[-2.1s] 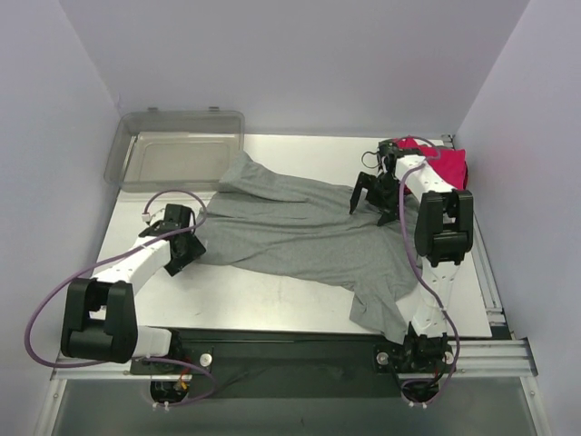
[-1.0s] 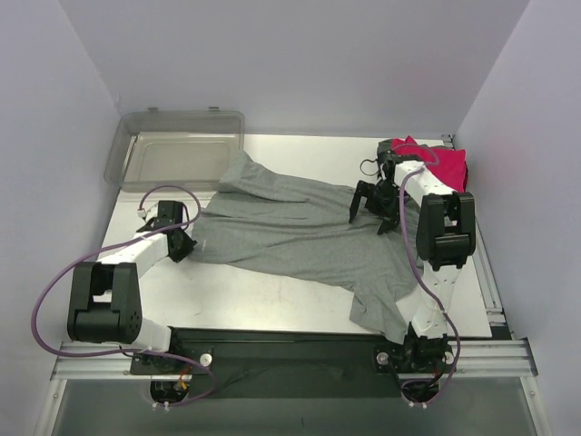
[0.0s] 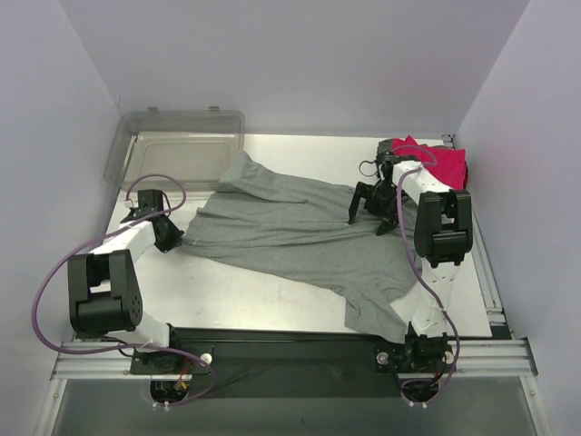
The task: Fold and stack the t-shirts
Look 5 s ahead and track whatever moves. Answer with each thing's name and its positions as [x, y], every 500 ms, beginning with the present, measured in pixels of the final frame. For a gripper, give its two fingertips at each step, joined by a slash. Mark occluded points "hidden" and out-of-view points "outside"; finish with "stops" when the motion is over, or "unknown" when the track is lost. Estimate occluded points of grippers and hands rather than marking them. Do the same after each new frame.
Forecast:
gray t-shirt: [315, 237] [315, 237] [314, 237] [314, 237] [314, 237] [315, 237] [316, 236] [319, 236] [320, 236] [321, 233] [323, 228]
robot's left gripper: [178, 244]/[178, 244] [180, 239]/[181, 238] [180, 237]/[185, 230] [174, 264]/[185, 252] [178, 257]/[187, 248] [182, 241]/[182, 241] [183, 232]/[183, 232] [183, 226]/[183, 226] [183, 227]/[183, 227] [186, 224]/[186, 224] [194, 211]/[194, 211]
robot's right gripper: [349, 223]/[378, 235] [349, 223]/[377, 234] [349, 222]/[377, 234] [349, 222]/[377, 234] [348, 222]/[377, 234] [347, 222]/[375, 234] [344, 208]/[372, 221] [353, 242]/[384, 256] [358, 260]/[389, 273] [367, 253]/[397, 268] [369, 232]/[398, 246]

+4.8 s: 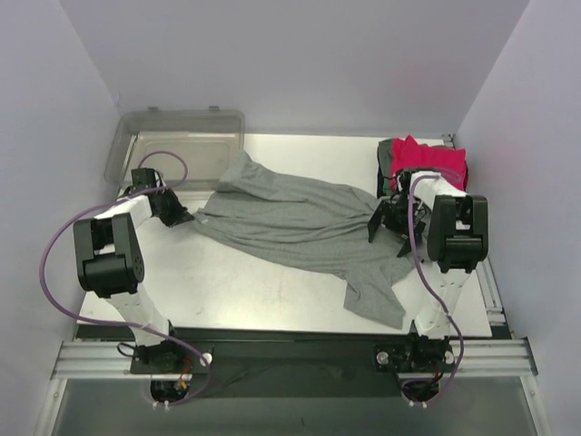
robot's left gripper: [192, 218]/[192, 218] [196, 207]/[196, 207] [199, 209]/[199, 209] [205, 217]/[205, 217] stops
robot's right gripper: [370, 242]/[398, 257] [369, 231]/[398, 244] [339, 255]/[366, 259] [343, 289]/[361, 292] [344, 296]/[351, 297] [331, 287]/[334, 287] [310, 281]/[334, 281] [354, 321]/[374, 326] [364, 321]/[382, 329] [364, 320]/[373, 323] [361, 325]/[364, 326]

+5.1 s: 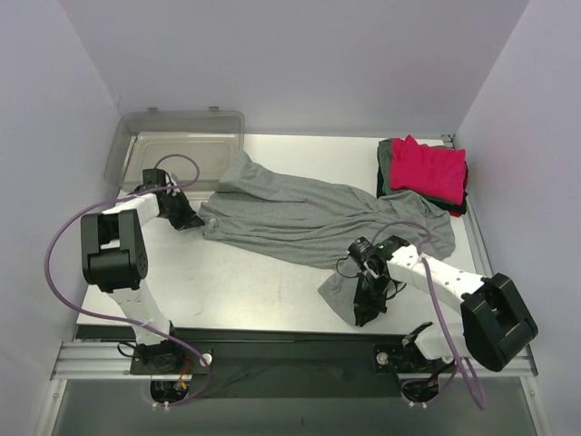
gray t-shirt: [328, 227] [327, 229] [325, 234] [321, 241] [320, 243] [320, 242] [321, 235] [323, 230] stops
robot's left gripper: [203, 223]/[203, 223] [195, 226]/[195, 226] [183, 235]/[183, 235] [172, 250]/[172, 250] [171, 255]/[171, 255] [185, 241]/[185, 241] [190, 221]/[190, 221] [194, 206]/[194, 206] [203, 200]/[203, 200] [201, 192]/[213, 184] [197, 224]/[211, 215]
robot's right gripper: [358, 323]/[361, 324] [364, 327]/[368, 328] [376, 335]/[379, 336] [375, 336]/[379, 337] [377, 328]/[380, 329] [387, 300]/[390, 302] [414, 270]/[416, 273] [429, 251]/[432, 253] [431, 246]/[434, 249] [428, 228]/[445, 242] [416, 251]/[436, 269]

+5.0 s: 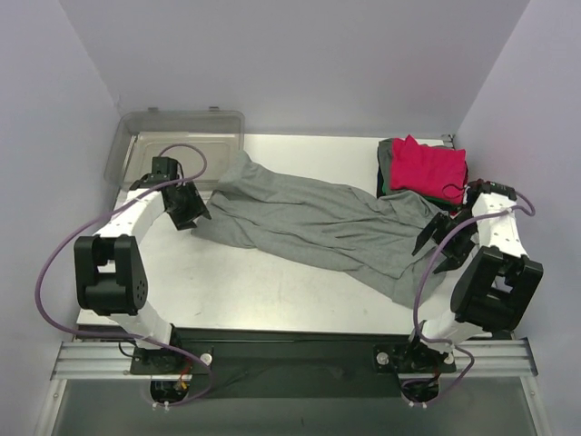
gray t-shirt: [327, 228] [327, 228] [327, 228] [328, 228] [326, 229] [321, 229] [311, 231] [300, 237] [290, 246] [285, 249] [285, 250]
robot's left gripper: [197, 225]/[210, 217] [196, 237]/[210, 227] [199, 236]/[212, 227] [208, 230]/[208, 230] [205, 230]/[205, 230] [192, 230]/[192, 230] [183, 233]/[183, 233] [166, 255]/[166, 255] [157, 275]/[157, 275] [153, 273]/[153, 273] [151, 269]/[151, 269]
robot's right gripper: [415, 255]/[434, 272] [408, 279]/[426, 295] [403, 288]/[417, 298] [404, 293]/[416, 301] [408, 294]/[415, 298] [411, 297]/[414, 298] [414, 292]/[417, 292] [411, 293]/[413, 293] [413, 293]/[415, 293] [409, 293]/[412, 293] [380, 298]/[407, 299]

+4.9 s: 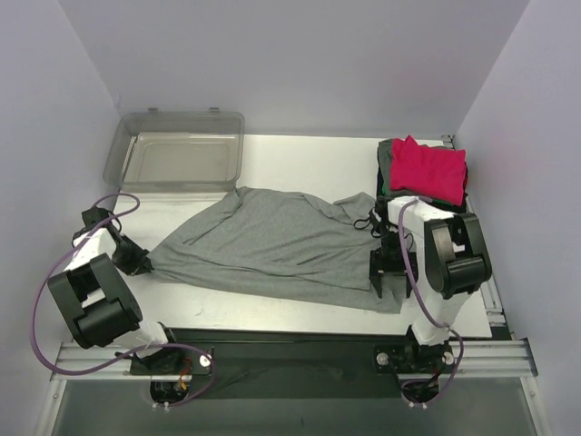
robot's left gripper: [151, 269]/[151, 269] [152, 269]/[152, 269] [149, 263]/[149, 263] [149, 264]/[149, 264] [146, 263]/[146, 263] [143, 262]/[143, 262] [149, 273]/[149, 273] [139, 276]/[153, 262] [169, 257]/[185, 245] [176, 263]/[192, 251] [176, 257]/[193, 245]
robot's right gripper: [382, 296]/[407, 297] [386, 312]/[406, 323] [389, 308]/[403, 316] [388, 311]/[393, 313] [398, 307]/[401, 308] [412, 300]/[415, 301] [390, 277]/[411, 285] [374, 292]/[394, 300] [385, 308]/[388, 309] [403, 313]/[408, 316] [379, 285]/[400, 290]

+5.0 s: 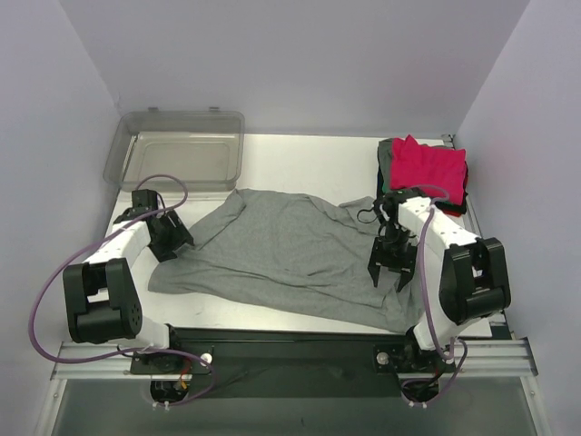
robot's left gripper: [176, 256]/[193, 244] [177, 254]/[194, 242] [177, 255]/[193, 244] [177, 255]/[193, 244] [176, 255]/[193, 244] [174, 253]/[191, 242] [174, 255]/[191, 243] [176, 255]/[193, 244] [193, 247]/[212, 239] [202, 254]/[220, 247] [194, 270]/[213, 260]
robot's right gripper: [377, 286]/[398, 291] [369, 302]/[384, 307] [370, 303]/[376, 304] [367, 291]/[376, 293] [362, 268]/[365, 269] [352, 249]/[355, 250] [346, 242]/[350, 243] [338, 234]/[343, 236] [344, 248]/[359, 253] [364, 268]/[384, 276] [379, 268]/[398, 277]

